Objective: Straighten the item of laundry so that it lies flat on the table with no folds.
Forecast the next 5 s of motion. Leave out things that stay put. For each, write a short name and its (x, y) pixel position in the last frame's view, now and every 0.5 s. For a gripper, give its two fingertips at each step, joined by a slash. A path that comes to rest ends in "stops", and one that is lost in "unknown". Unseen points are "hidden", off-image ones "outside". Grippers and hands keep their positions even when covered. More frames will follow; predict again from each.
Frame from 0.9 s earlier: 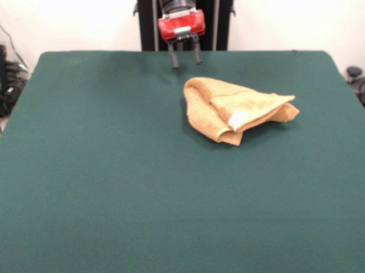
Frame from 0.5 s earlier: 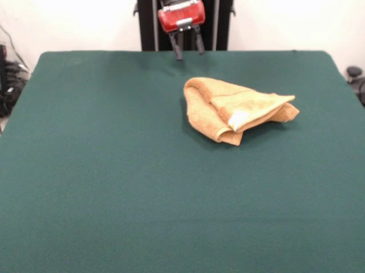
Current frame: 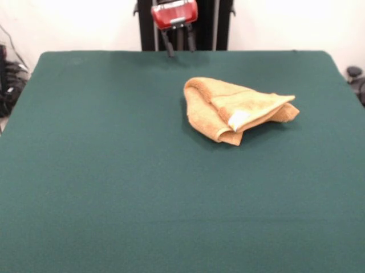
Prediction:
orange towel: (232, 109) (232, 109) (232, 109) (235, 116) (240, 129) (240, 136) (238, 138) (237, 138) (240, 146) (241, 167) (240, 177)
gripper: (190, 50)/(175, 55) (201, 61)/(184, 64) (226, 74)/(208, 76) (247, 89)/(229, 92) (256, 106)/(237, 109) (251, 116)/(231, 118) (245, 117)/(225, 117) (245, 119)/(225, 119) (250, 118)/(229, 119) (254, 137)/(230, 139) (253, 137)/(228, 138)

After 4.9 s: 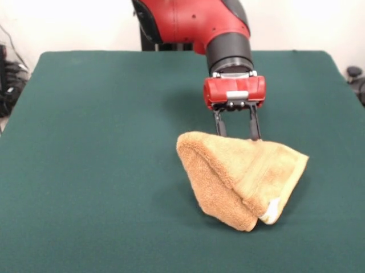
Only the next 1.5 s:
orange towel: (240, 176) (238, 178) (237, 180) (236, 187)
gripper: (254, 138)/(229, 139) (251, 138)/(226, 139) (252, 141)/(226, 142) (247, 155)/(221, 157)

